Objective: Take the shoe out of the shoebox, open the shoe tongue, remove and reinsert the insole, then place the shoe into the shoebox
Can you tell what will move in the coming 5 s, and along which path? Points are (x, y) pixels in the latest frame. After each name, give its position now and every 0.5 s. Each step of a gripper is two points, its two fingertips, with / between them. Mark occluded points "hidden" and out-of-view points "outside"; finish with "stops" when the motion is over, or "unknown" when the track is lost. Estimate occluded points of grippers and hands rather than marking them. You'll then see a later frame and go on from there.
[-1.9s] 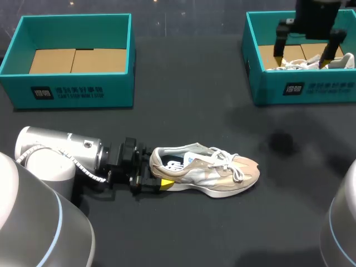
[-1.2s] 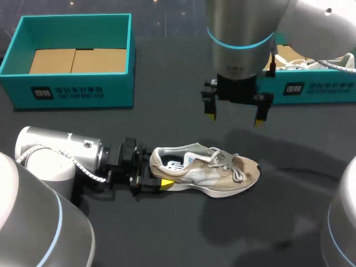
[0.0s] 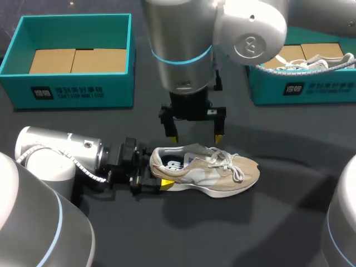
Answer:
robot's right gripper: (178, 141)/(213, 140) (170, 156)/(203, 151) (175, 162)/(205, 154) (178, 162)/(206, 152) (183, 166)/(209, 154) (189, 166)/(215, 153) (194, 161)/(221, 149) (202, 159)/(210, 157) (212, 150)/(213, 150) (218, 151)/(219, 151) (230, 154)/(231, 154)

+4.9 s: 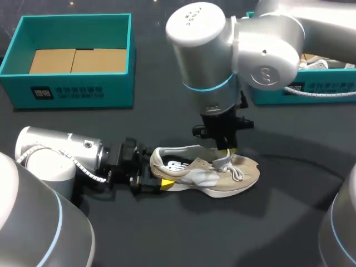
robot's right gripper: (227, 154)/(229, 154) (241, 159)/(242, 159) (244, 163)/(261, 162) (246, 148)/(262, 146) (212, 122)/(224, 116) (191, 126)/(191, 126) (181, 142)/(181, 142) (178, 143)/(178, 143) (179, 156)/(179, 156) (179, 158)/(179, 158) (184, 165)/(184, 165)

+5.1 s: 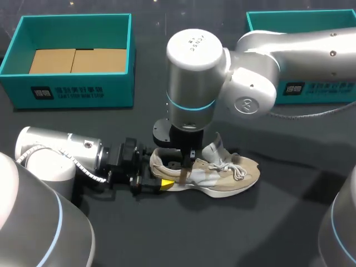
black insole with white logo: (202, 171) (202, 171) (202, 171) (202, 172) (202, 171) (202, 167) (197, 161) (188, 159) (185, 158) stops
robot's right gripper: (186, 166)/(186, 166) (194, 172)/(195, 162) (196, 176)/(197, 166) (196, 177)/(196, 176) (195, 172)/(195, 171) (202, 165)/(202, 164) (192, 156)/(191, 155) (176, 153)/(176, 150) (178, 155)/(177, 144) (175, 155)/(174, 144) (172, 158)/(172, 149)

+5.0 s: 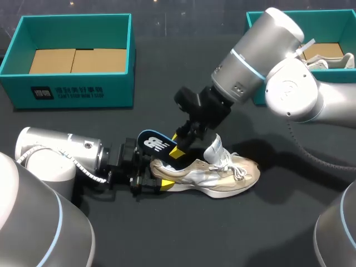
black insole with white logo: (185, 158) (185, 158) (179, 153) (171, 142) (174, 127) (180, 108) (182, 99) (197, 97) (217, 102) (225, 115) (228, 123)
robot's right gripper: (172, 158)/(172, 149) (168, 158)/(168, 150) (163, 153)/(163, 152) (155, 139)/(155, 138) (150, 117)/(150, 116) (164, 108)/(164, 107) (171, 92)/(170, 91) (184, 85)/(184, 83) (208, 89)/(208, 88) (220, 98)/(220, 97) (220, 108)/(219, 107)

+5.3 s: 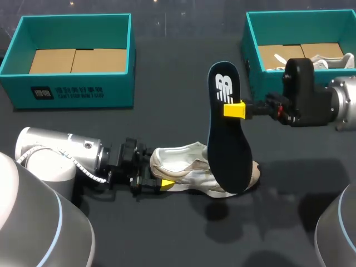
robot's left gripper: (175, 161)/(174, 183) (175, 161)/(174, 184) (169, 159)/(168, 185) (156, 155)/(155, 181) (155, 155)/(153, 180) (152, 150)/(146, 176) (153, 151)/(147, 177) (156, 148)/(150, 173) (162, 148)/(156, 174) (170, 143)/(164, 168) (180, 132)/(175, 157)

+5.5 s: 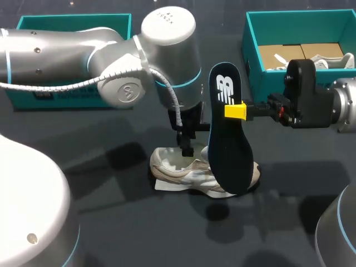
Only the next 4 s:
beige and white sneaker: (204, 171) (204, 171) (203, 170) (200, 167) (196, 165) (192, 168) (189, 170) (187, 172) (188, 174)
robot's left gripper: (191, 139)/(189, 157) (196, 150)/(195, 160) (195, 159)/(195, 159) (190, 154)/(190, 154) (190, 151)/(190, 152) (190, 154)/(189, 154) (188, 155)/(187, 156) (191, 159)/(191, 159) (193, 162)/(193, 162)

